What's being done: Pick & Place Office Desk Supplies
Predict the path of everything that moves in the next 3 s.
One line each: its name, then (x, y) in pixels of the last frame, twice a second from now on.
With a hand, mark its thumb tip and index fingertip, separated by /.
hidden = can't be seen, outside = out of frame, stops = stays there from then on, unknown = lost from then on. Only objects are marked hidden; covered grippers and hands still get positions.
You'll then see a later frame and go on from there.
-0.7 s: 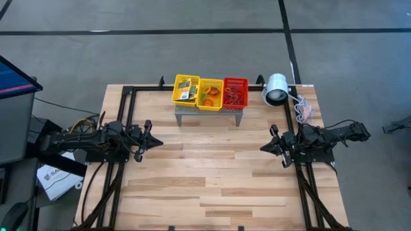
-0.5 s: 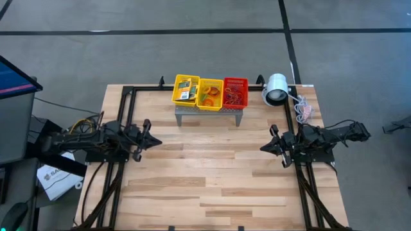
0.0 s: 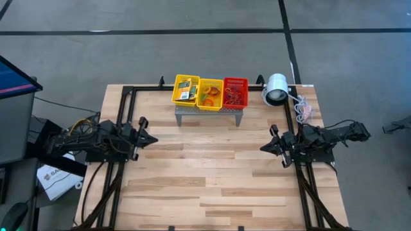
human hand: outside outside outside outside (0, 230)/(2, 218) (0, 225)/(6, 213) (0, 223)/(8, 210)

